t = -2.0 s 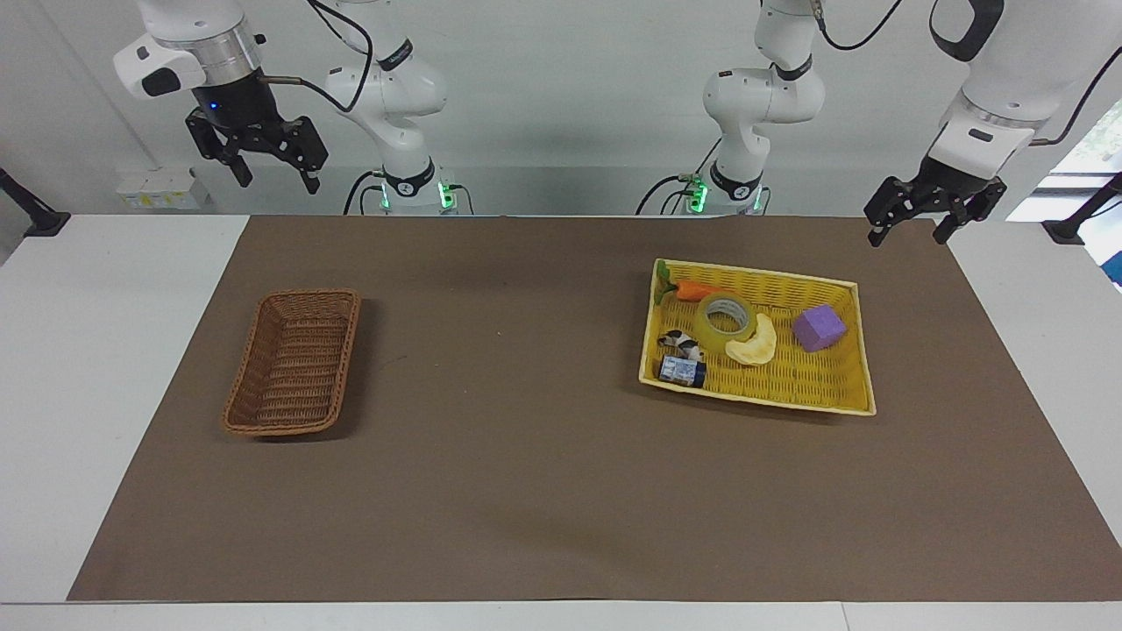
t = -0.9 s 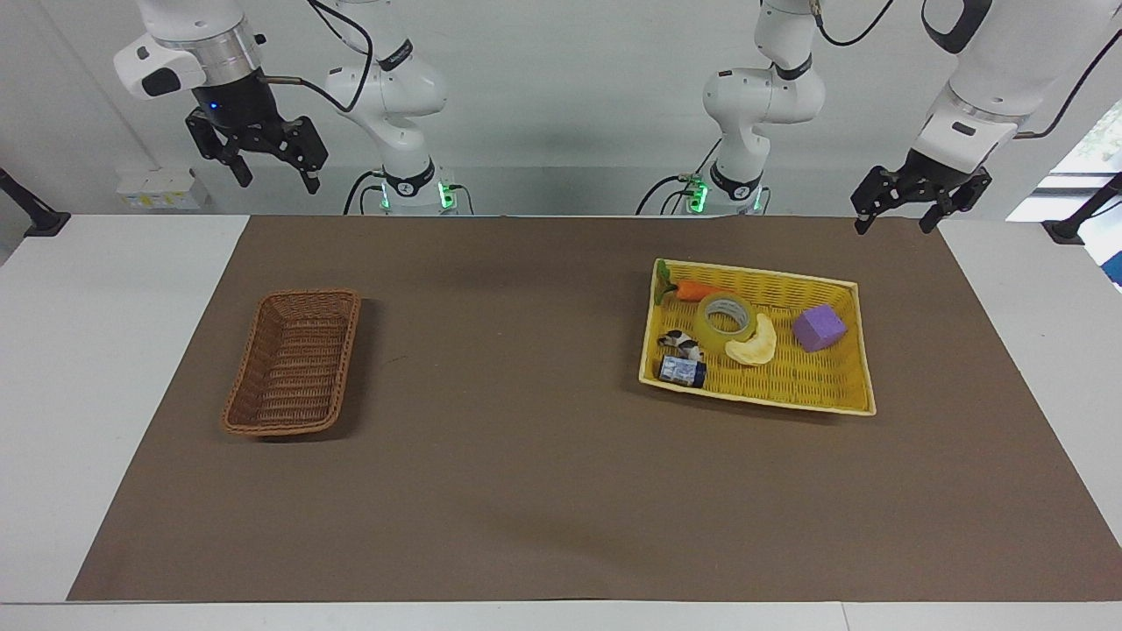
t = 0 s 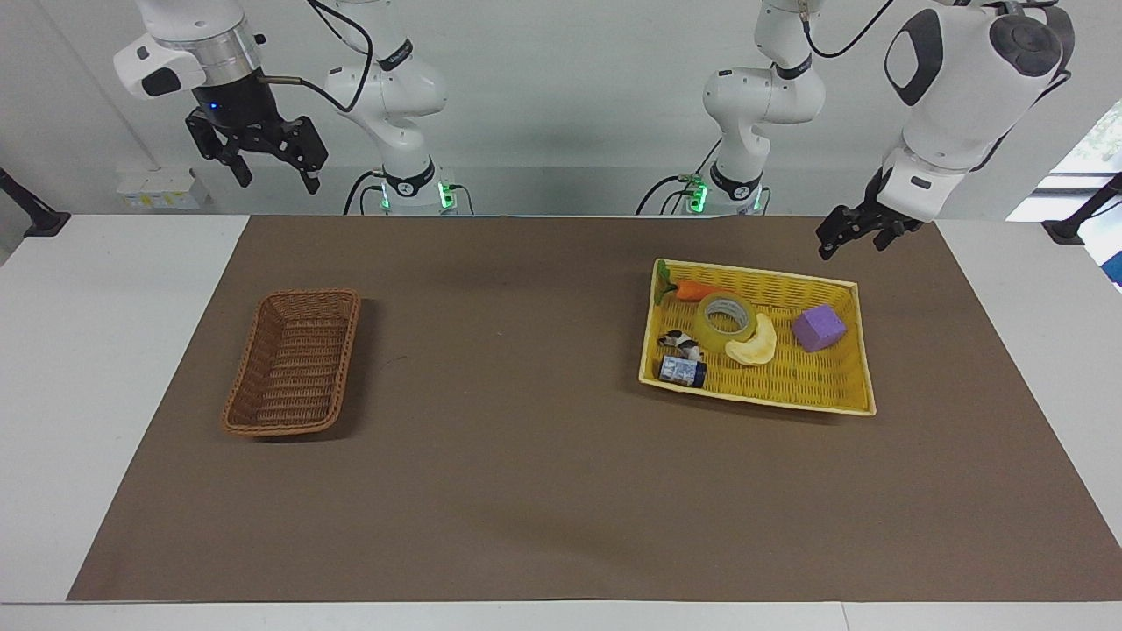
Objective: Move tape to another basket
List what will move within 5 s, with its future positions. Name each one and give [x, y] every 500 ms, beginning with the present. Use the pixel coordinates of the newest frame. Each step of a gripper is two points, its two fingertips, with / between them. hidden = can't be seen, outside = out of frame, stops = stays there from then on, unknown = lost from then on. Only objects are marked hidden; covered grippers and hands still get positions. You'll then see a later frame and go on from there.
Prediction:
yellow tape roll: [724, 319] [724, 319] [723, 319] [715, 319] [716, 305] [691, 280] [605, 267] [535, 275] [529, 276] [522, 275] [509, 266]
robot's left gripper: [826, 257]/[877, 247] [784, 285]/[824, 267] [745, 308]/[781, 290] [719, 318]/[736, 312] [738, 308]/[748, 305] [713, 282]/[724, 279] [621, 273]/[631, 273] [547, 285]/[557, 286] [545, 285]/[554, 286] [530, 281]/[539, 283] [555, 261]/[590, 272]
robot's right gripper: [250, 182]/[313, 189] [250, 182]/[313, 189] [250, 182]/[313, 189] [267, 172]/[331, 175] [281, 178]/[343, 177] [329, 220]/[391, 213] [458, 266]/[511, 248] [503, 265]/[549, 242] [486, 280]/[530, 252] [505, 275]/[521, 265] [506, 275]/[506, 275]

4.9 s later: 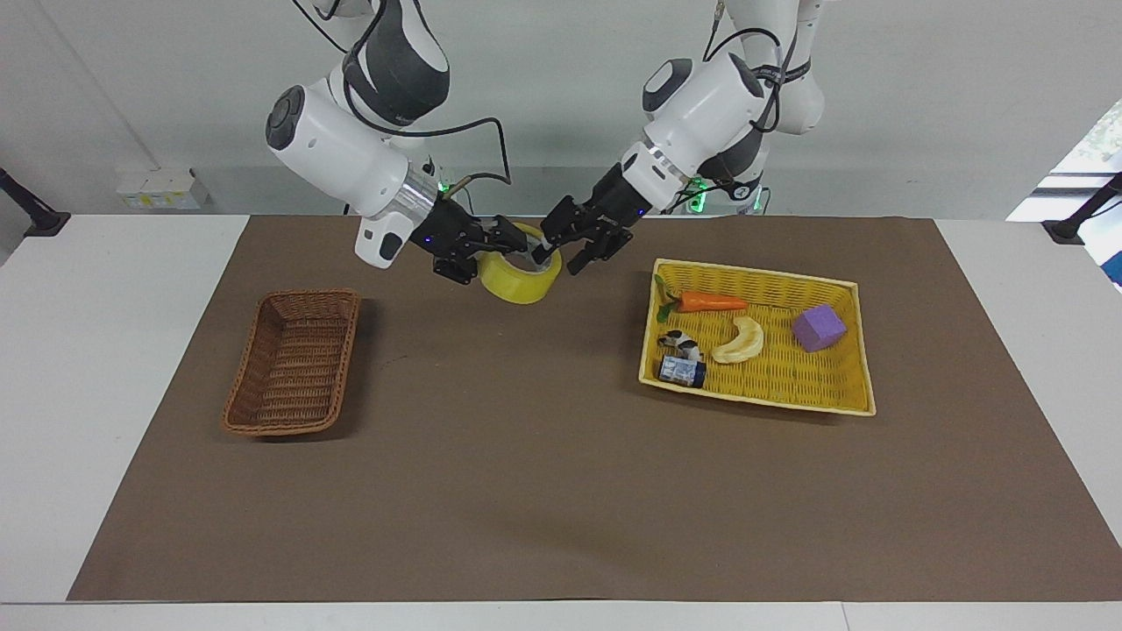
yellow tape roll: [517, 263] [462, 280] [349, 309] [323, 339] [305, 347] [303, 344] [299, 351] [289, 365] stops
robot's left gripper: [539, 261]/[570, 272] [640, 282]/[679, 284] [769, 304]/[815, 301] [844, 280]/[901, 276] [865, 232]/[929, 230] stops
robot's right gripper: [507, 275]/[509, 274] [454, 289]/[454, 289] [338, 316]/[338, 316] [311, 353]/[311, 353] [294, 352]/[294, 352] [299, 349]/[299, 349] [284, 353]/[309, 344] [250, 364]/[294, 349] [244, 372]/[300, 365] [291, 333]/[344, 340] [271, 245]/[325, 254]

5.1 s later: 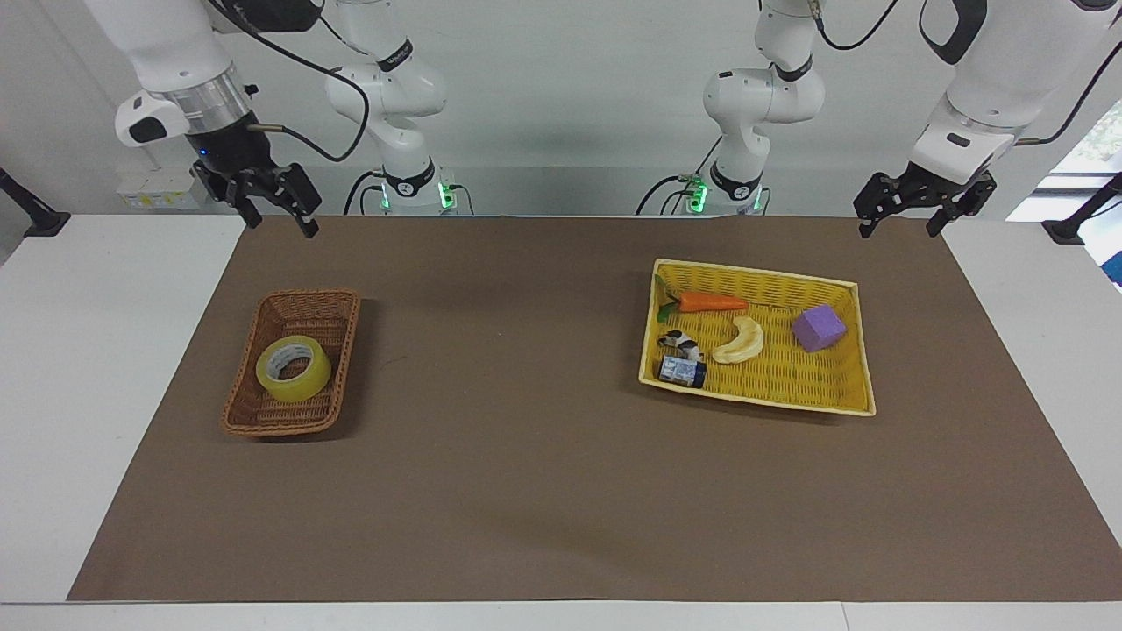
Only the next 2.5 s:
robot's right gripper: [257, 222]/[310, 231] [236, 172]/[290, 182] [250, 171]/[309, 179] stops

